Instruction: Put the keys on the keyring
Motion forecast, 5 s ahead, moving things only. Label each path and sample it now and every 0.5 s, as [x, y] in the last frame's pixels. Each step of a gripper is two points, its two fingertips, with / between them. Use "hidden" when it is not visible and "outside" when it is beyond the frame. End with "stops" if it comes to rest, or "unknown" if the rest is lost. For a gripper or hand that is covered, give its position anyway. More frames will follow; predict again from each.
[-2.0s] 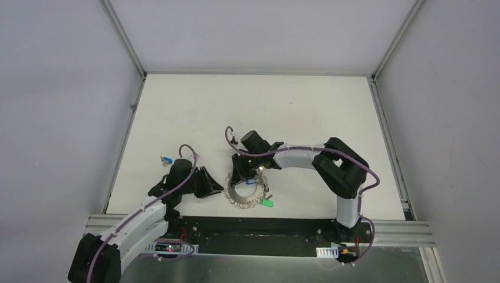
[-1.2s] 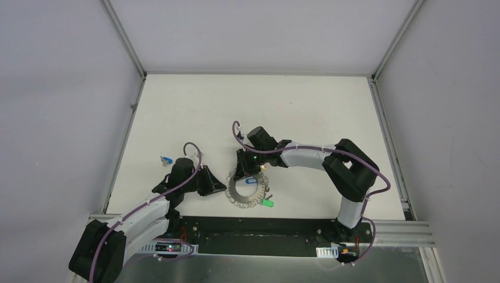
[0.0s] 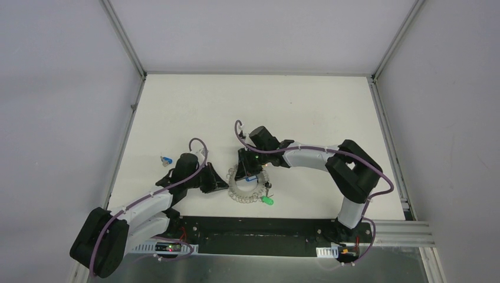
large metal keyring disc with tagged keys: [248, 183] [248, 182] [248, 182] [248, 181] [248, 181] [248, 181] [248, 181] [247, 177] [238, 170] [234, 170] [237, 177]
robot's left gripper: [229, 184]/[229, 184] [227, 183]/[230, 181] [228, 181]/[230, 180] [228, 180]/[232, 178] [225, 178]/[229, 176] [223, 178]/[227, 177] [230, 174]/[231, 173] [230, 172]/[230, 172] [231, 154]/[231, 154] [235, 155]/[235, 155] [238, 155]/[238, 155]
robot's right gripper: [235, 179]/[238, 178] [236, 177]/[239, 177] [236, 177]/[239, 177] [237, 178]/[240, 178] [237, 179]/[240, 178] [237, 179]/[240, 178] [237, 179]/[241, 178] [237, 178]/[243, 177] [239, 165]/[247, 160] [245, 164]/[250, 153] [248, 160]/[251, 148]

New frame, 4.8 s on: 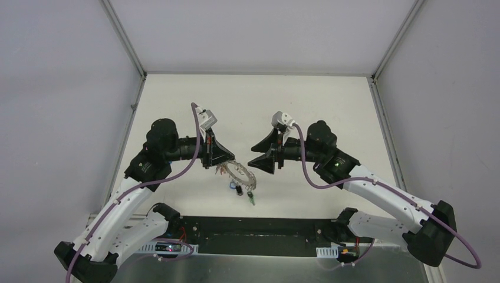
large metal keyring disc with tagged keys: [238, 175] [236, 180] [235, 184] [238, 183] [242, 183] [249, 181] [253, 183] [253, 186] [252, 185] [253, 184] [249, 180]
robot's left gripper: [236, 155]/[236, 155] [242, 156]/[242, 156] [244, 155]/[244, 155] [245, 156]/[245, 156] [243, 151]/[245, 158] [238, 155]/[240, 168] [248, 162]/[248, 172] [251, 161]/[252, 168] [256, 166]/[256, 172] [256, 166]/[256, 166] [247, 166]/[247, 167]
robot's right gripper: [248, 162]/[251, 149] [243, 162]/[244, 156] [240, 166]/[240, 162] [239, 165]/[239, 165] [242, 167]/[242, 167] [250, 171]/[250, 171] [255, 170]/[255, 170] [256, 173]/[256, 173] [255, 171]/[255, 171] [255, 171]/[255, 170] [258, 173]/[259, 160]

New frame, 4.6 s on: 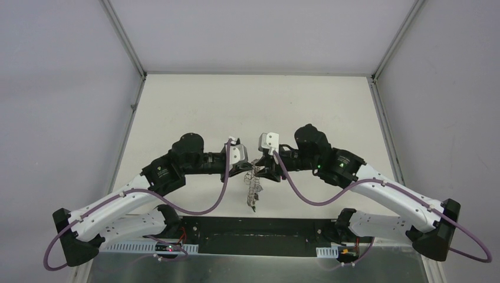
large metal keyring disc with tagged keys: [253, 184] [247, 179] [252, 180] [253, 179] [254, 180] [252, 181] [254, 183] [258, 186] [261, 190] [263, 194] [263, 196]
robot's left gripper: [254, 166]/[254, 166] [249, 166]/[249, 166] [251, 166]/[251, 166] [252, 167]/[252, 167] [253, 168]/[253, 168] [253, 168]/[253, 168] [250, 155]/[253, 178] [242, 138]/[254, 161] [212, 143]/[234, 144] [182, 158]/[202, 150] [159, 159]/[170, 148]
robot's right gripper: [255, 174]/[255, 165] [257, 171]/[258, 162] [252, 171]/[253, 163] [252, 167]/[252, 166] [254, 167]/[254, 163] [253, 167]/[253, 167] [255, 170]/[255, 170] [260, 172]/[260, 172] [263, 178]/[263, 178] [264, 181]/[264, 181] [264, 184]/[264, 184]

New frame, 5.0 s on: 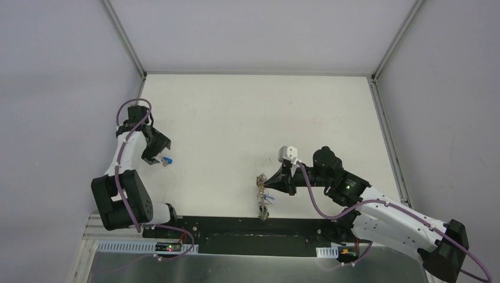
key with blue tag: [166, 160] [178, 160] [191, 159] [206, 162] [227, 178] stops
robot's left gripper: [159, 159]/[168, 148] [163, 163]/[169, 155] [167, 162]/[171, 158] [209, 163]/[213, 160] [209, 186]/[226, 178] [222, 180]/[233, 179] [230, 175]/[235, 178] [233, 179]/[236, 181] [233, 179]/[236, 181] [231, 176]/[235, 178] [231, 181]/[232, 182]
robot's right gripper: [264, 184]/[264, 184] [264, 186]/[264, 186] [264, 185]/[264, 185] [268, 185]/[268, 185] [272, 187]/[272, 187] stops

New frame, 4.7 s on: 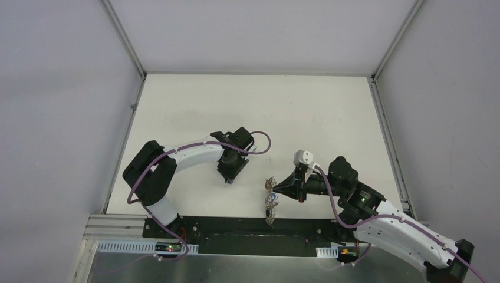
key with blue tag: [229, 180] [229, 175] [229, 170] [230, 164] [238, 170] [245, 174] [252, 178] hidden hidden hidden hidden
robot's left gripper: [230, 179]/[233, 182] [232, 181]/[232, 181] [233, 173]/[233, 173] [229, 162]/[229, 162] [235, 168]/[235, 168] [245, 171]/[245, 171] [252, 175]/[252, 175] [261, 182]/[261, 182] [264, 182]/[264, 182] [264, 186]/[264, 186] [263, 187]/[263, 187]

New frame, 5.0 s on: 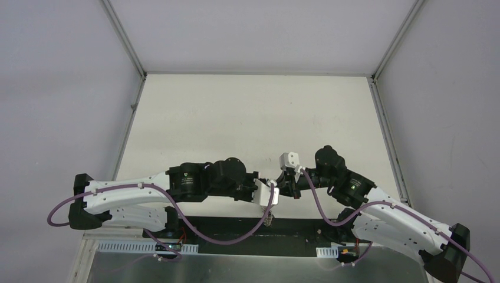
robot's left gripper: [263, 187]/[263, 187] [265, 186]/[265, 186] [265, 188]/[265, 188] [261, 189]/[261, 189] [261, 190]/[261, 190] [260, 191]/[260, 191] [259, 190]/[259, 192] [255, 172]/[257, 201] [250, 155]/[261, 182] [250, 170]/[257, 192] [256, 177]/[258, 187]

